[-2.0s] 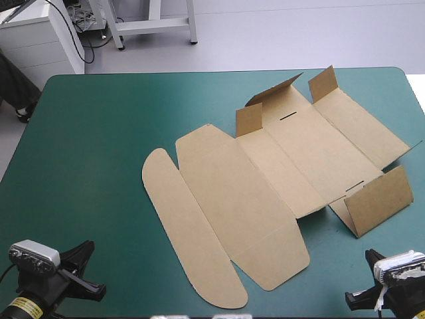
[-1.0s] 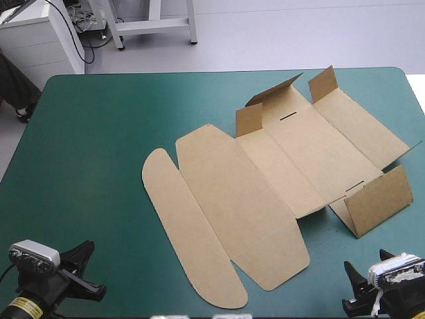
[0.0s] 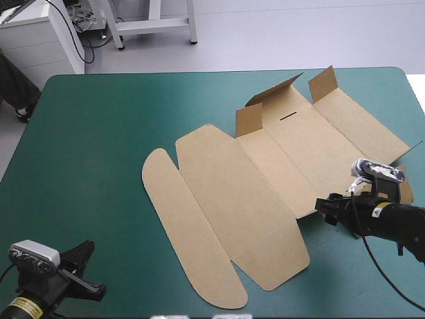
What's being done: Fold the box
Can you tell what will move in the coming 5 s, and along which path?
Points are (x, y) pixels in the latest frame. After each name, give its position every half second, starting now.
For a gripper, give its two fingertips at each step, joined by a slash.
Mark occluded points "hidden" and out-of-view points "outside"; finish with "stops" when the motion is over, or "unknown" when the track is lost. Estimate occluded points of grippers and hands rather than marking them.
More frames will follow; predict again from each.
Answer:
brown cardboard box: (276, 182) (271, 190) (266, 198) (262, 200) (264, 189) (260, 188) (231, 208) (216, 226) (218, 229) stops
right gripper: (331, 196)/(363, 193) (328, 201)/(349, 200) (326, 207)/(334, 207) (324, 196)/(328, 197) (314, 157)/(317, 157) (292, 132)/(295, 130) (253, 142)/(255, 140) (225, 160)/(226, 158) (220, 166)/(220, 164) (220, 158)/(222, 146) (272, 143)/(276, 132)

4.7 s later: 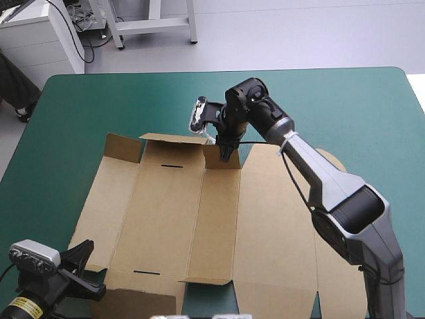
left gripper: (88, 240)/(93, 242) (88, 240)/(92, 242) (88, 240)/(92, 242) (87, 240)/(93, 242) (83, 237)/(96, 241) (78, 227)/(103, 235) (73, 217)/(109, 227) (76, 183)/(113, 189) (77, 176)/(103, 187) (80, 187)/(87, 204) (89, 203)/(96, 212)
right gripper: (220, 152)/(223, 134) (306, 137)/(311, 130) (352, 185)/(357, 182) (364, 251)/(368, 248) (349, 250)/(354, 248) (349, 250)/(354, 248) (349, 250)/(353, 247) (347, 251)/(352, 248) stops

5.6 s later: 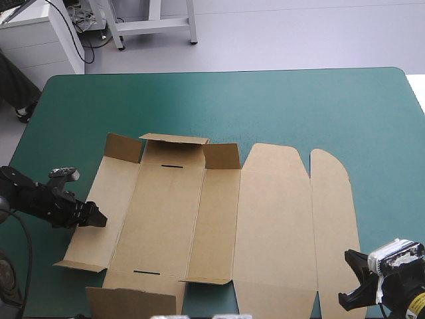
brown cardboard box: (219, 228) (224, 227) (229, 226) (229, 220) (221, 203) (232, 207) (226, 221) (220, 225) (219, 227) (219, 228) (219, 231)
left gripper: (100, 222)/(106, 222) (109, 223)/(115, 223) (117, 224)/(123, 224) (122, 213)/(127, 214) (128, 166)/(131, 168) (165, 137)/(168, 140) (193, 143)/(194, 147) (196, 148)/(197, 152) (195, 154)/(195, 157) (195, 160)/(195, 163) (193, 165)/(193, 169)
right gripper: (345, 252)/(350, 249) (345, 252)/(350, 249) (345, 252)/(350, 249) (345, 252)/(350, 249) (345, 252)/(350, 249) (345, 252)/(350, 249) (345, 252)/(350, 249) (350, 248)/(355, 245) (351, 246)/(358, 243) (348, 247)/(363, 242) (339, 233)/(366, 226)

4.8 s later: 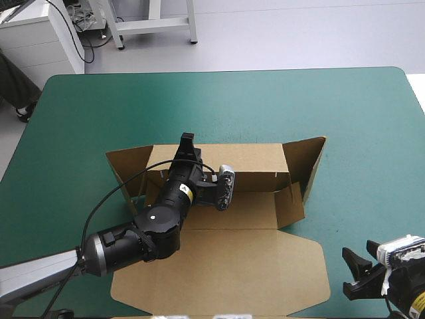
brown cardboard box: (219, 230) (220, 232) (221, 234) (221, 234) (221, 234) (220, 235) (219, 234) (218, 234) (217, 233) (215, 232) (210, 231)
left gripper: (193, 164)/(193, 167) (194, 168)/(194, 171) (194, 171)/(194, 175) (194, 171)/(194, 175) (195, 172)/(195, 175) (196, 172)/(196, 175) (197, 172)/(197, 175) (198, 172)/(198, 175) (196, 168)/(196, 172) (195, 165)/(195, 168) (195, 164)/(195, 167)
right gripper: (343, 249)/(369, 241) (330, 200)/(361, 193) (317, 156)/(351, 150) (301, 140)/(328, 137) (295, 152)/(312, 148) (299, 167)/(305, 166) (307, 181)/(311, 180) (314, 179)/(318, 177) (307, 168)/(311, 167) (299, 158)/(303, 157) (299, 191)/(303, 190)

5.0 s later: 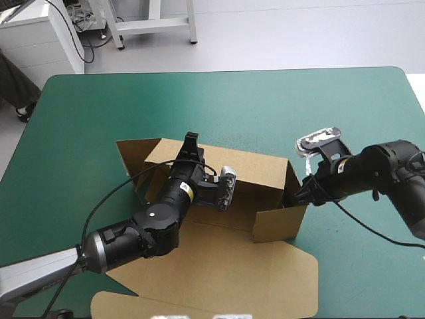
brown cardboard box: (210, 231) (208, 230) (209, 228) (210, 229) (212, 229) (218, 229) (225, 227) (230, 224) (242, 223) (261, 221) (263, 219)
left gripper: (195, 164)/(195, 167) (198, 164)/(198, 167) (203, 159)/(203, 163) (202, 158)/(202, 161) (202, 156)/(202, 159) (207, 155)/(205, 174) (211, 156)/(207, 193) (205, 154)/(204, 195) (167, 134)/(175, 168) (95, 106)/(121, 121) (103, 158)/(116, 162)
right gripper: (299, 193)/(303, 192) (291, 210)/(295, 209) (288, 204)/(293, 203) (282, 193)/(293, 191) (275, 182)/(293, 179) (277, 175)/(290, 173) (279, 165)/(285, 164) (276, 154)/(282, 152) (285, 147)/(290, 146) (300, 136)/(306, 135) (291, 139)/(297, 137)

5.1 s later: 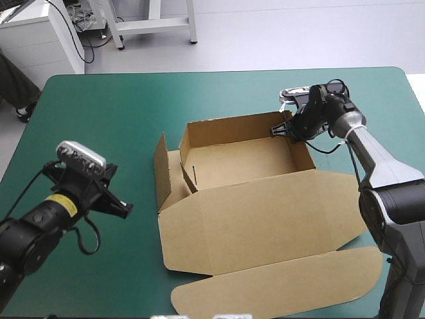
brown cardboard box: (264, 219) (264, 219) (264, 219) (266, 216) (271, 203) (277, 190) (281, 176) (282, 162) stops
left gripper: (104, 164)/(116, 167) (98, 210)/(102, 212) (91, 224)/(95, 226) (89, 223)/(94, 226) (89, 223)/(93, 226) (88, 223)/(93, 226) (83, 221)/(98, 228) (74, 215)/(108, 230) (81, 202)/(115, 217) (82, 149)/(119, 156) (72, 127)/(105, 130)
right gripper: (290, 139)/(296, 138) (290, 133)/(300, 131) (293, 115)/(316, 111) (298, 125)/(321, 121) (307, 121)/(323, 117) (316, 116)/(325, 114) (327, 109)/(333, 108) (339, 100)/(345, 99) stops

